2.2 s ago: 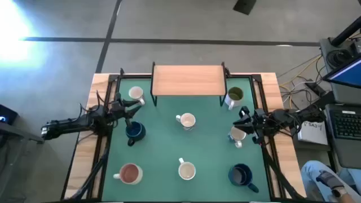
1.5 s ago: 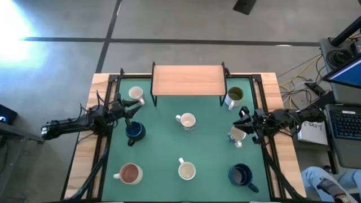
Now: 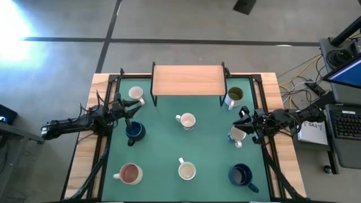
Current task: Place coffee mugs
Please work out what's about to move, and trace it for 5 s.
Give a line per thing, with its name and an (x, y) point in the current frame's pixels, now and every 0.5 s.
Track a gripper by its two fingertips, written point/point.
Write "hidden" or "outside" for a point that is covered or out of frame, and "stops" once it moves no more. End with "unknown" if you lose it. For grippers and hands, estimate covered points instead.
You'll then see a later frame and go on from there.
robot's right gripper: (231, 128)/(230, 126) (231, 128)/(230, 126) (231, 128)/(230, 126) (231, 128)/(230, 126) (231, 128)/(230, 126) (231, 128)/(230, 126) (230, 126)/(230, 124) (230, 126)/(230, 124) (232, 121)/(231, 119) (233, 113)/(233, 111) (237, 102)/(237, 100)

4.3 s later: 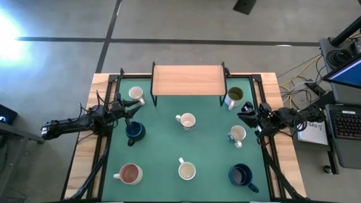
white mug with green interior: (234, 98) (234, 98) (234, 98) (234, 98) (234, 98) (234, 98) (233, 98) (233, 98) (233, 98) (230, 102) (227, 107)
robot's right gripper: (233, 118)/(233, 116) (237, 105)/(237, 103) (237, 103)/(238, 102) (236, 107)/(240, 105) (236, 110)/(240, 109) (236, 106)/(240, 104) (236, 105)/(240, 103) (237, 104)/(240, 100) (237, 101)/(239, 98) (235, 103)/(235, 102) (235, 108)/(235, 108)

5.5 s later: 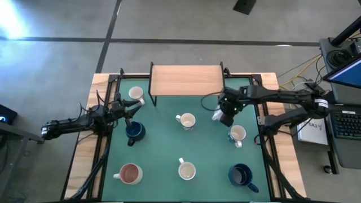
white mug with green interior: (223, 111) (219, 114) (215, 117) (212, 120) (212, 120) (212, 121) (212, 122) (212, 122) (212, 122) (211, 122) (208, 123)
robot's right gripper: (222, 116)/(222, 116) (214, 124)/(214, 124) (214, 124)/(214, 124) (213, 125)/(213, 124) (212, 125)/(212, 125) (209, 127)/(210, 124) (204, 121)/(207, 119) (204, 120)/(207, 117) (204, 120)/(206, 119) (205, 126)/(206, 126) (210, 129)/(210, 129)

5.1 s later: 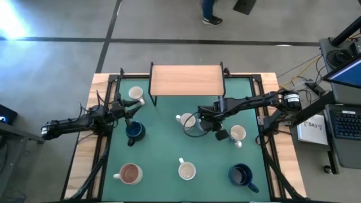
robot's right gripper: (209, 130)/(209, 129) (209, 131)/(208, 128) (202, 132)/(203, 130) (199, 125)/(201, 123) (199, 126)/(200, 125) (201, 129)/(201, 129) (206, 129)/(205, 128) (202, 129)/(202, 125) (199, 129)/(201, 125) (200, 130)/(201, 128) (205, 128)/(205, 128)

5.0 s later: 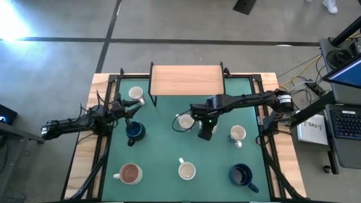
white mug with green interior: (208, 123) (208, 107) (209, 90) (209, 77) (209, 76) (209, 76) (210, 77) (211, 78) (211, 77) (211, 73) (211, 69)
robot's right gripper: (205, 128)/(205, 128) (203, 111)/(203, 111) (207, 88)/(207, 88) (208, 82)/(208, 82) (209, 80)/(209, 80) (210, 82)/(210, 81) (210, 79)/(210, 77) (210, 82)/(211, 81) (210, 82)/(210, 82) (210, 76)/(210, 76) (210, 73)/(210, 73)

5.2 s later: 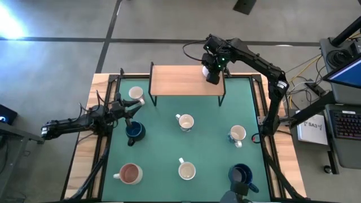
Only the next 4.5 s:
robot's right gripper: (210, 73)/(210, 73) (210, 73)/(210, 72) (211, 72)/(211, 71) (210, 72)/(211, 71) (211, 72)/(211, 71) (209, 73)/(210, 70) (208, 71)/(210, 68) (199, 99)/(201, 97) (196, 122)/(196, 119) (192, 119)/(194, 115)

